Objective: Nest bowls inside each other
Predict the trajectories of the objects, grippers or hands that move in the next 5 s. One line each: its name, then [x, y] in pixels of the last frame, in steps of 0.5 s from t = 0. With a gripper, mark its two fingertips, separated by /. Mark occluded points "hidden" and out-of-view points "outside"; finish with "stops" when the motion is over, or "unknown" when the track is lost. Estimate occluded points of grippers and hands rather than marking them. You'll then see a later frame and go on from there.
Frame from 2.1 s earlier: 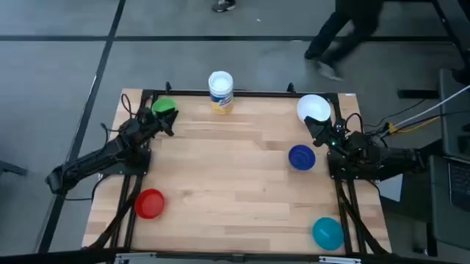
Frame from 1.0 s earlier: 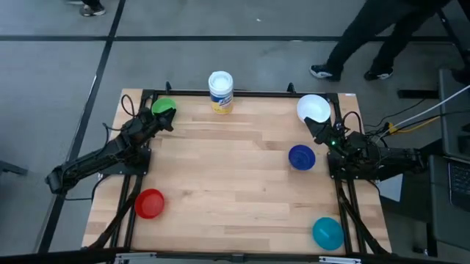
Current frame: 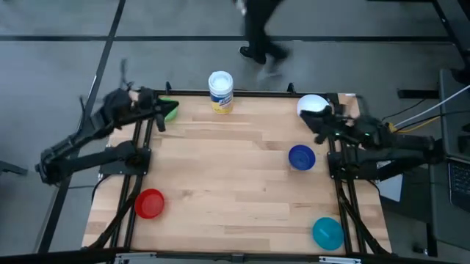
green bowl: [164, 109] [164, 109] [164, 109] [164, 109] [164, 109] [164, 109] [169, 111] [186, 111] [207, 110] [229, 108] [236, 105]
robot's left gripper: [180, 105]/[180, 105] [164, 118]/[165, 118] [166, 117]/[168, 122] [165, 118]/[168, 124] [167, 116]/[170, 123] [169, 118]/[172, 124] [172, 121]/[172, 121] [197, 114]/[197, 114] [200, 112]/[200, 112] [214, 122]/[214, 122] [227, 125]/[227, 125]
robot's right gripper: [297, 115]/[299, 112] [279, 106]/[281, 102] [278, 108]/[280, 102] [276, 109]/[278, 103] [277, 109]/[278, 103] [277, 109]/[278, 103] [278, 105]/[279, 101] [277, 109]/[277, 104] [271, 112]/[268, 106] [276, 114]/[270, 107] [262, 115]/[254, 109]

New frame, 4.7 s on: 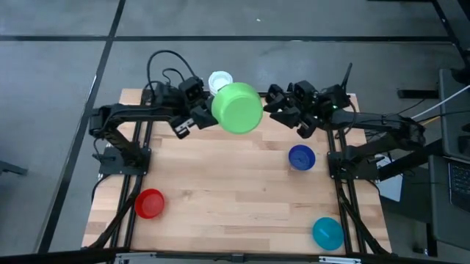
green bowl: [237, 108] [235, 102] [232, 97] [242, 100] [249, 101] [257, 100] [251, 97] [259, 94] [287, 98] [306, 104] [314, 107]
robot's left gripper: [219, 123]/[219, 123] [227, 125]/[227, 125] [213, 112]/[213, 112] [223, 113]/[223, 113] [229, 113]/[229, 113] [236, 108]/[233, 109] [246, 93]/[240, 95] [230, 60]/[228, 61] [225, 74]/[225, 75] [221, 77]/[221, 78] [218, 74]/[218, 76]
robot's right gripper: [269, 115]/[262, 109] [265, 116]/[257, 109] [268, 115]/[258, 107] [268, 110]/[258, 102] [271, 113]/[262, 106] [274, 115]/[274, 114] [285, 107]/[285, 107] [246, 109]/[246, 109] [285, 105]/[285, 105] [300, 114]/[300, 114] [307, 110]/[307, 110]

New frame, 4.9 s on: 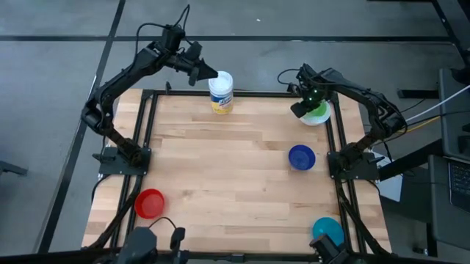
red bowl: [149, 204] [149, 204] [149, 204] [149, 204] [149, 204] [149, 204] [149, 204] [149, 204] [149, 204] [153, 205] [159, 208]
robot's left gripper: [218, 74]/[218, 76] [220, 77]/[220, 79] [220, 77]/[220, 79] [223, 66]/[222, 68] [186, 123]/[187, 127] [160, 164]/[162, 170] [149, 184]/[151, 192] [148, 189]/[151, 196] [145, 187]/[147, 195] [148, 187]/[150, 194] [157, 196]/[157, 196]
robot's right gripper: [306, 111]/[306, 111] [310, 110]/[310, 110] [308, 112]/[315, 108] [262, 98]/[264, 97] [243, 132]/[240, 127] [241, 142]/[236, 135] [241, 146]/[236, 139] [238, 141]/[234, 135] [236, 136]/[233, 132] [235, 127]/[232, 124] [235, 126]/[232, 122]

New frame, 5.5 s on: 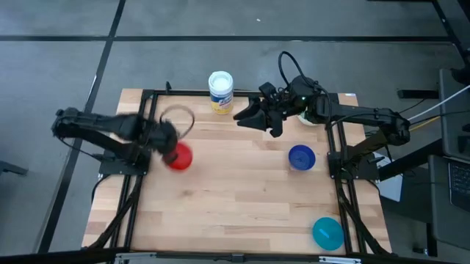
red bowl: [177, 156] [203, 87] [223, 78] [230, 74] [239, 76] [250, 89] [285, 103] [302, 101] [306, 99] [300, 101] [296, 101]
robot's left gripper: [170, 144]/[170, 144] [191, 76]/[191, 76] [209, 68]/[209, 68] [218, 65]/[218, 65] [231, 72]/[231, 73] [218, 54]/[223, 67] [208, 50]/[215, 62] [206, 59]/[213, 70] [208, 61]/[214, 72] [210, 60]/[215, 70] [203, 20]/[209, 30]
robot's right gripper: [237, 123]/[233, 118] [234, 104]/[234, 97] [236, 88]/[240, 82] [240, 80]/[245, 75] [248, 73]/[248, 73] [261, 84]/[261, 84] [297, 101]/[297, 101] [318, 95]/[318, 95] [317, 96]/[317, 96] [317, 97]/[318, 97] [299, 113]/[299, 113]

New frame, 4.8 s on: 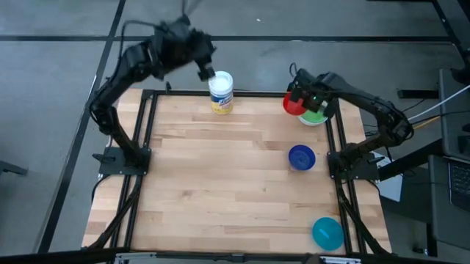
red bowl: [296, 102] [295, 100] [310, 103] [310, 106] [311, 109] stops
robot's left gripper: [212, 36]/[217, 46] [190, 0]/[196, 8] [198, 1]/[203, 8] [205, 3]/[210, 10] [206, 3]/[210, 10] [208, 4]/[213, 11] [238, 30]/[240, 37] [256, 84]/[257, 95] [224, 151]/[228, 160] [223, 175]/[227, 183] [227, 172]/[230, 181]
robot's right gripper: [308, 109]/[308, 109] [301, 110]/[301, 110] [317, 114]/[317, 114] [316, 123]/[316, 123] [316, 112]/[317, 117] [302, 98]/[306, 109] [258, 102]/[261, 105] [248, 177]/[243, 170] [294, 209]/[294, 199] [341, 232]/[342, 221] [332, 232]/[334, 222]

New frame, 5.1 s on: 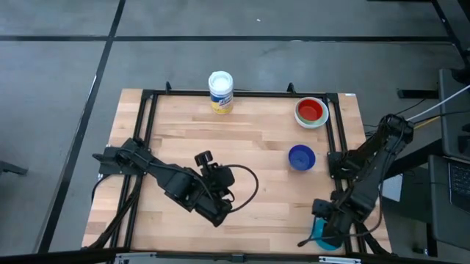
teal bowl: [328, 233] [328, 233] [328, 233] [314, 226] [281, 185] [272, 107] [298, 98] [309, 103] stops
robot's left gripper: [226, 171]/[230, 179] [226, 162]/[229, 170] [226, 161]/[229, 169] [226, 162]/[229, 170] [228, 150]/[232, 158] [226, 113]/[230, 121] [230, 97]/[233, 105] [234, 82]/[237, 90] [240, 75]/[241, 82] [237, 64]/[238, 71] [238, 65]/[239, 72]
robot's right gripper: [329, 231]/[331, 221] [326, 223]/[328, 214] [325, 221]/[325, 214] [322, 217]/[322, 216] [286, 179]/[286, 179] [285, 101]/[285, 101] [311, 98]/[311, 98] [323, 103]/[323, 103] [321, 109]/[321, 109] [323, 109]/[323, 109] [320, 116]/[320, 116]

